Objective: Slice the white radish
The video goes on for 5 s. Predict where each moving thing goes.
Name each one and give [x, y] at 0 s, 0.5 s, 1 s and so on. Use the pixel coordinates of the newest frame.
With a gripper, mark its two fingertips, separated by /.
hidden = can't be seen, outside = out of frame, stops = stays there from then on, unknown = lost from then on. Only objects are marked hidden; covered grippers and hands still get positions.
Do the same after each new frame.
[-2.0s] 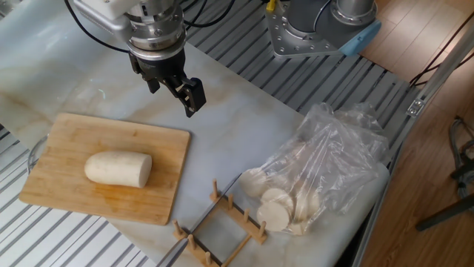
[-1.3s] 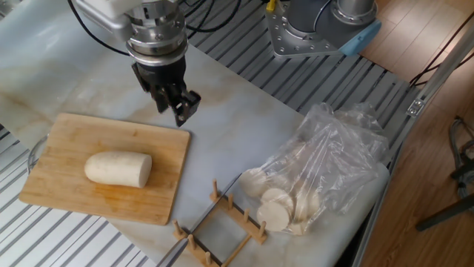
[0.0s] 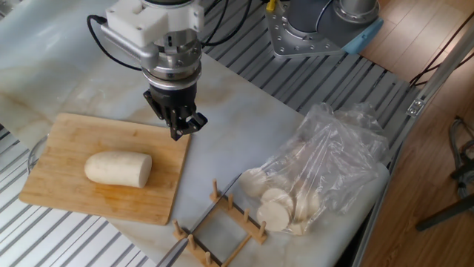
gripper: [178, 135]/[178, 135] [177, 136]/[176, 136] [180, 133]/[180, 133] [177, 123]/[177, 122] [174, 146]/[174, 146] [177, 160]/[175, 158] [176, 169]/[160, 159] [189, 186]/[173, 175] [205, 204]/[189, 192] [208, 219]/[193, 207] [205, 225]/[192, 213]

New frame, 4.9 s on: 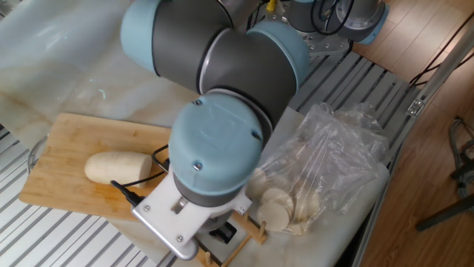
gripper: [207, 224]/[193, 212] [204, 227]/[191, 215] [206, 227]/[193, 215] [211, 222]/[198, 211] [210, 224]/[197, 213] [205, 228]/[193, 218] [201, 231]/[189, 220] stops

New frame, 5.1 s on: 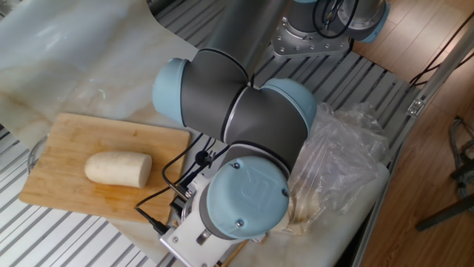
steel cleaver: [201, 221] [201, 221] [201, 221] [201, 221] [200, 222] [197, 221] [194, 221] [190, 220] [172, 208] [155, 199] [139, 191]
gripper: [200, 229]/[192, 222] [200, 228]/[193, 222] [202, 225]/[195, 219] [203, 225]/[196, 219] [203, 224]/[196, 218] [201, 221]/[200, 220] [201, 219]/[201, 218] [203, 211]/[202, 211] [195, 191]/[194, 191] [156, 174]/[155, 174] [161, 173]/[161, 172]

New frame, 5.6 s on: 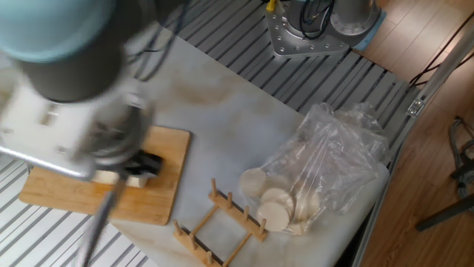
steel cleaver: [118, 182] [108, 173] [97, 165] [100, 167] [104, 174] [109, 172] [111, 171] [114, 169] [113, 170] [114, 168] [116, 165]
gripper: [128, 169]/[127, 169] [98, 165]/[97, 165] [99, 157]/[98, 157] [105, 159]/[104, 159] [106, 164]/[106, 164] [112, 165]/[111, 165] [117, 163]/[116, 163] [119, 163]/[118, 163] [117, 163]/[116, 163] [118, 162]/[117, 162] [120, 159]/[119, 158]

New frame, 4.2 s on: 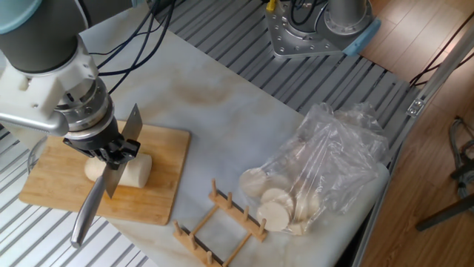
steel cleaver: [113, 170] [115, 167] [116, 165] [116, 165] [113, 164] [112, 163] [115, 163] [118, 162] stops

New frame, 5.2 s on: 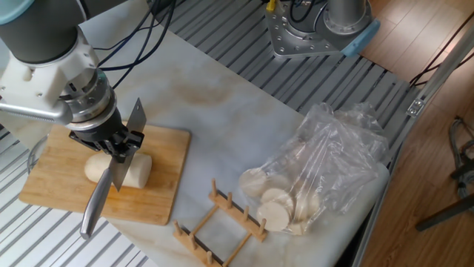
gripper: [122, 156]/[121, 156] [120, 157]/[119, 156] [119, 157]/[118, 157] [118, 158]/[117, 157] [116, 158]/[116, 158] [115, 158]/[115, 158] [116, 160]/[116, 160] [119, 161]/[119, 161] [120, 164]/[120, 164] stops

